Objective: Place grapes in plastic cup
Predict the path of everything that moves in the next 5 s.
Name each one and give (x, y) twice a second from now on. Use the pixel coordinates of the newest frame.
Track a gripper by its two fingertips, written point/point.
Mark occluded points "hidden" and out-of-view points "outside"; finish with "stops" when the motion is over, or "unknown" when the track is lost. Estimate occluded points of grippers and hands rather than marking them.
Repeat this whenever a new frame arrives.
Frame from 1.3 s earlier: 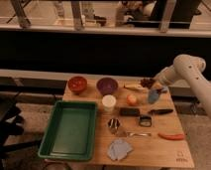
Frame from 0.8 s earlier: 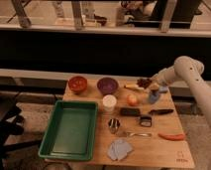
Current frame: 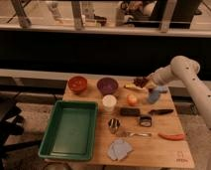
bunch of dark red grapes: (143, 84) (143, 83) (149, 87) (152, 89) (154, 90) (154, 91) (153, 91) (152, 91) (152, 92) (153, 93) (154, 94)
robot's right gripper: (145, 82)/(145, 81) (145, 81)/(145, 79) (150, 84)/(150, 83) (155, 87)/(155, 86) (156, 88)/(156, 87) (155, 89)/(155, 87) (154, 89)/(154, 88) (153, 89)/(153, 88) (153, 89)/(153, 88) (154, 93)/(154, 87) (156, 99)/(155, 83)

